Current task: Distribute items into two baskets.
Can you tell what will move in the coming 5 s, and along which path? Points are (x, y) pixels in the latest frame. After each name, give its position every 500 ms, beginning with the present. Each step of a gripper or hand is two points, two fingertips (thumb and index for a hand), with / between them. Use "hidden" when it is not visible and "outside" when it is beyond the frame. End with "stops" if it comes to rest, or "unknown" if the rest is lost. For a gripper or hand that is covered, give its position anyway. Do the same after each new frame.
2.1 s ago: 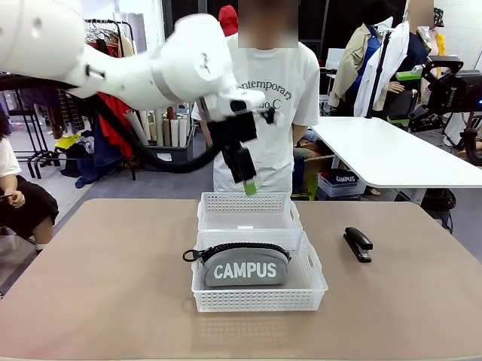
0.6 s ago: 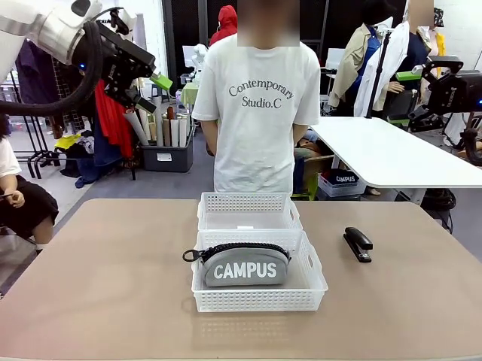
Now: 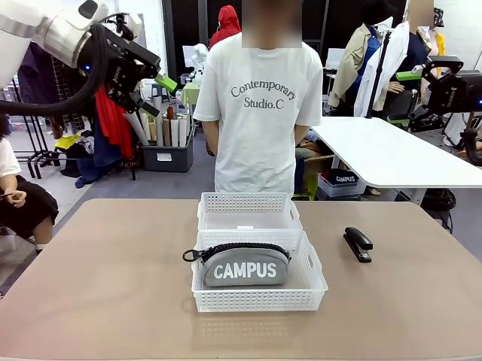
human hand: outside outside outside outside (352, 152)/(362, 150) (349, 170)/(361, 182) (346, 181)/(357, 204) (344, 180)/(354, 203) (342, 179)/(352, 202) (340, 179)/(350, 202) (338, 179)/(348, 201)
robot's left gripper: (173, 90)/(158, 113) (139, 57)/(133, 97) (125, 43)/(124, 85) stops

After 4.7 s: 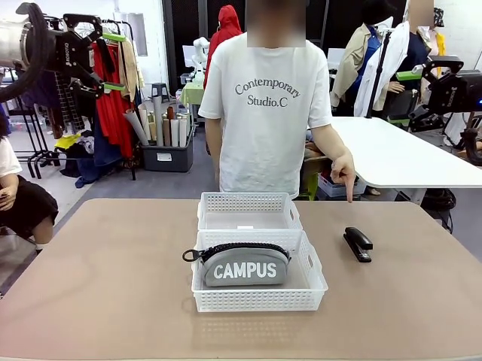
robot's right gripper: (390, 118)/(397, 77) (390, 118)/(397, 77) (382, 145)/(377, 109) (388, 161)/(370, 133) (394, 196)/(367, 185) (389, 208)/(362, 207) (389, 212)/(363, 211) (382, 226)/(354, 228) (382, 239)/(353, 240) (377, 248)/(352, 250) (368, 251)/(356, 251)

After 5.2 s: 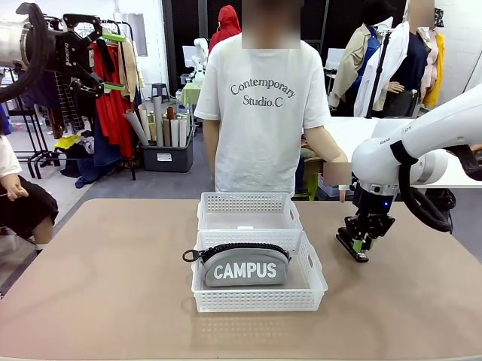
black stapler: (353, 244) (354, 235) (364, 198) (366, 151) (370, 125) stops
human hand: (334, 179)/(342, 202) (333, 178)/(342, 201) (303, 168)/(307, 176) (295, 195)/(300, 202) (293, 199)/(299, 208) (295, 199)/(302, 208) (297, 199)/(305, 208) (270, 159)/(274, 165) (266, 174)/(268, 200) (266, 169)/(268, 195) (263, 167)/(265, 193)
robot's right gripper: (367, 250)/(357, 251) (368, 240)/(359, 240) (380, 203)/(369, 204) (384, 156)/(373, 156) (392, 120)/(380, 120) (390, 125)/(378, 125) stops

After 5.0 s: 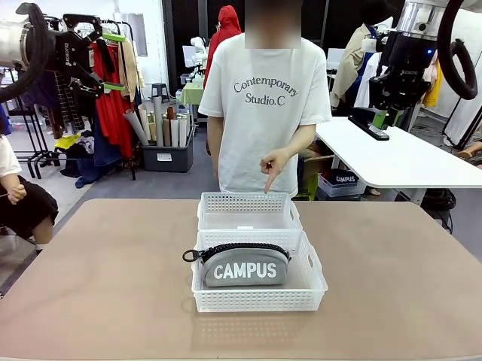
black stapler: (369, 123) (338, 133) (306, 154) (273, 175) (247, 192) (246, 195) (249, 211) (250, 222) stops
human hand: (263, 167)/(265, 193) (262, 165)/(264, 192) (262, 166)/(265, 192) (263, 166)/(265, 192) (263, 166)/(265, 192) (263, 167)/(265, 193) (263, 168)/(265, 193) (264, 168)/(266, 193) (274, 171)/(275, 191) (288, 174)/(288, 189) (296, 183)/(297, 193)
robot's right gripper: (390, 125)/(378, 125) (355, 135)/(347, 136) (306, 149)/(303, 153) (276, 173)/(277, 178) (262, 188)/(263, 194) (261, 189)/(261, 196) (262, 203)/(263, 209) (263, 215)/(264, 222) (264, 213)/(265, 221) (266, 199)/(267, 214) (270, 189)/(269, 204)

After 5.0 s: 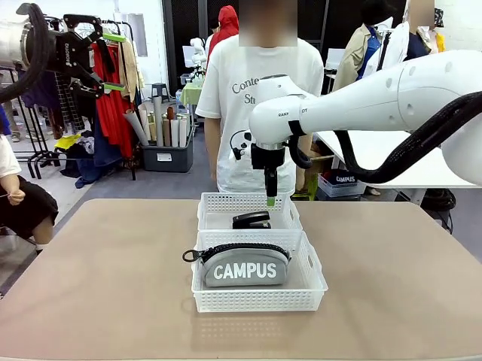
robot's right gripper: (270, 189)/(269, 204) (270, 189)/(269, 204) (274, 175)/(268, 190) (305, 140)/(289, 144) (343, 107)/(325, 96) (346, 106)/(327, 95) (357, 92)/(345, 63) (368, 57)/(368, 15) stops

